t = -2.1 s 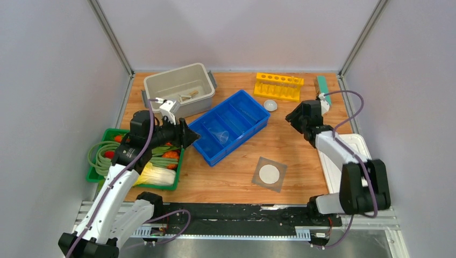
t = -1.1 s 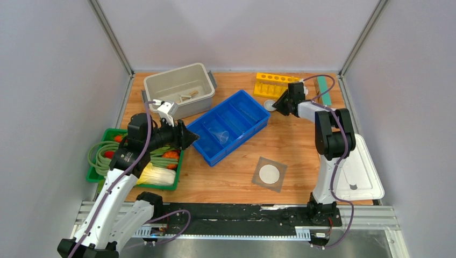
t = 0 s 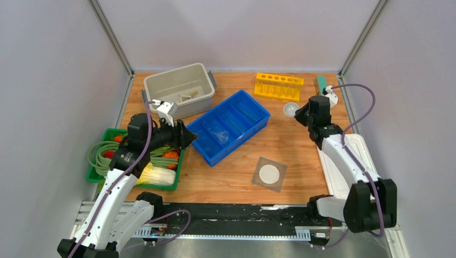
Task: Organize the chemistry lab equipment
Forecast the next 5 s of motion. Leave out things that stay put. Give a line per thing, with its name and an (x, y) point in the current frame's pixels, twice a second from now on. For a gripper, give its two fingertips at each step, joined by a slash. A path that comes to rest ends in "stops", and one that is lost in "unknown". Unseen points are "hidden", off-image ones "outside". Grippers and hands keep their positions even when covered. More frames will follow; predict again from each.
small white dish: (291, 110) (246, 123) (215, 131) (205, 135) (197, 130) (183, 100) (175, 88) (173, 95) (163, 101) hidden (161, 103)
robot's left gripper: (190, 132)/(197, 135) (191, 132)/(199, 135) (196, 134)/(203, 137) (198, 134)/(198, 134) (196, 135)/(196, 135) (175, 96)/(175, 96) (168, 90)/(168, 90) (169, 97)/(170, 97) (165, 93)/(173, 93) (184, 107)/(192, 108) (206, 150)/(212, 152)
robot's right gripper: (296, 112)/(297, 112) (251, 125)/(251, 125) (216, 129)/(216, 129) (208, 133)/(209, 133) (209, 139)/(227, 138) (239, 140)/(257, 140) (257, 139)/(276, 141) (258, 139)/(278, 142) (261, 142)/(280, 146) (266, 152)/(284, 158) (267, 167)/(287, 174)

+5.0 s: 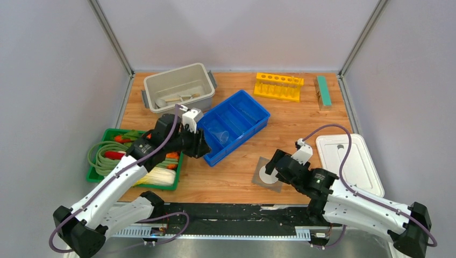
wire gauze square with white centre: (269, 174) (269, 174) (260, 174) (259, 175) (260, 174) (261, 174) (261, 173) (262, 173) (261, 167) (240, 138) (202, 91)
robot's left gripper: (205, 147)/(211, 150) (223, 170)/(228, 173) (234, 175)/(240, 177) (235, 182)/(242, 184) (242, 180)/(248, 181) (243, 182)/(248, 182) (247, 181)/(250, 181) (248, 180)/(250, 180) (249, 179)/(249, 179) (242, 161)/(242, 161) (192, 101)/(192, 101)
robot's right gripper: (267, 166)/(286, 173) (264, 168)/(283, 176) (256, 169)/(271, 177) (259, 168)/(271, 178) (260, 168)/(272, 179) (260, 168)/(271, 179) (260, 167)/(271, 179) (260, 167)/(270, 179) (260, 164)/(272, 175) (266, 153)/(279, 159) (269, 155)/(283, 160)

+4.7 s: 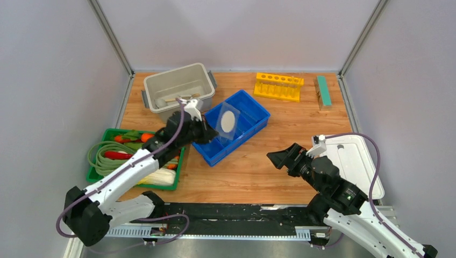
wire gauze square with white centre: (227, 122) (191, 78) (189, 84) (183, 89) (181, 100) stops
white bin lid: (349, 166) (349, 166) (349, 166) (349, 166) (349, 166) (349, 166) (349, 166) (349, 166) (349, 166) (349, 166) (341, 157)
robot's left gripper: (218, 133)/(218, 133) (183, 91)/(183, 91) (180, 92)/(180, 92) (176, 95)/(176, 95) (168, 97)/(175, 91) (185, 95)/(195, 94) (189, 125)/(200, 126) stops
robot's right gripper: (268, 155)/(281, 160) (270, 154)/(286, 159) (272, 150)/(289, 156) (271, 150)/(288, 155) (273, 145)/(291, 152) (284, 129)/(302, 140) (308, 134)/(318, 144) (316, 130)/(322, 137) (316, 134)/(320, 139) (318, 138)/(319, 138) (313, 129)/(313, 129)

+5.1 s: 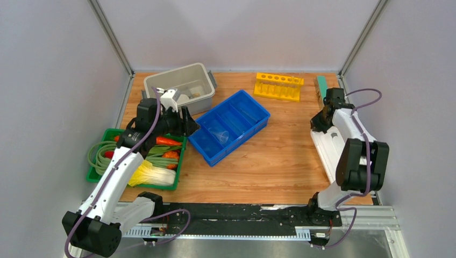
white bin lid: (341, 157) (326, 146) (309, 137) (297, 135) (293, 139) (292, 137) (276, 109) (245, 91) (234, 96) (232, 95) (230, 101)
robot's left gripper: (189, 125)/(199, 126) (196, 123)/(205, 124) (203, 111)/(213, 111) (239, 111)/(249, 112) (262, 122)/(272, 123) (273, 128)/(273, 128) (248, 100)/(248, 100) (207, 89)/(207, 89) (194, 91)/(194, 91) (190, 91)/(190, 91) (187, 98)/(187, 98)
robot's right gripper: (312, 128)/(312, 128) (299, 123)/(300, 123) (285, 126)/(285, 126) (272, 141)/(272, 141) (268, 144)/(269, 144) (264, 147)/(269, 146) (269, 119)/(286, 117) (261, 89)/(285, 78) (268, 85)/(286, 86) (270, 115)/(288, 94) (271, 114)/(283, 93)

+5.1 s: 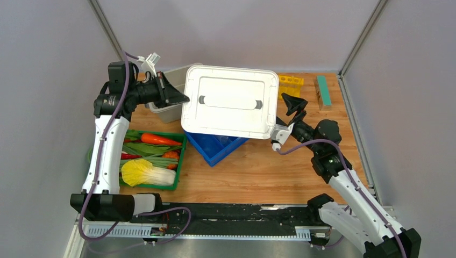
white bin lid: (230, 102) (228, 107) (224, 112) (219, 110) (229, 66) (218, 57) (201, 71) (194, 73) (187, 72) (177, 73) (179, 82)
robot's left gripper: (188, 99)/(188, 99) (189, 102)/(189, 102) (189, 104)/(189, 104) (178, 69)/(183, 66) (154, 53)/(160, 53) (158, 56)/(164, 56) (158, 65)/(161, 62) (161, 60)/(161, 60) (152, 57)/(152, 57) (148, 65)/(148, 64) (149, 78)/(149, 77)
robot's right gripper: (271, 114)/(281, 94) (265, 116)/(272, 101) (256, 117)/(256, 115) (248, 131)/(249, 127) (255, 66)/(258, 64) (231, 71)/(231, 71) (229, 64)/(229, 64) (223, 64)/(222, 65) (224, 54)/(227, 60) (223, 62)/(228, 68) (214, 75)/(221, 78)

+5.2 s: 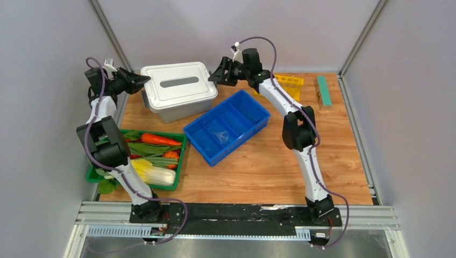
robot's left gripper: (148, 80)/(149, 79) (141, 91)/(145, 85) (139, 96)/(144, 92) (142, 98)/(146, 95) (139, 93)/(141, 91) (139, 97)/(142, 95) (149, 81)/(152, 79) stops
robot's right gripper: (211, 79)/(218, 81) (209, 84)/(217, 87) (207, 87)/(214, 88) (206, 86)/(212, 87) (205, 86)/(212, 88) (205, 85)/(214, 88) (203, 83)/(213, 85) stops

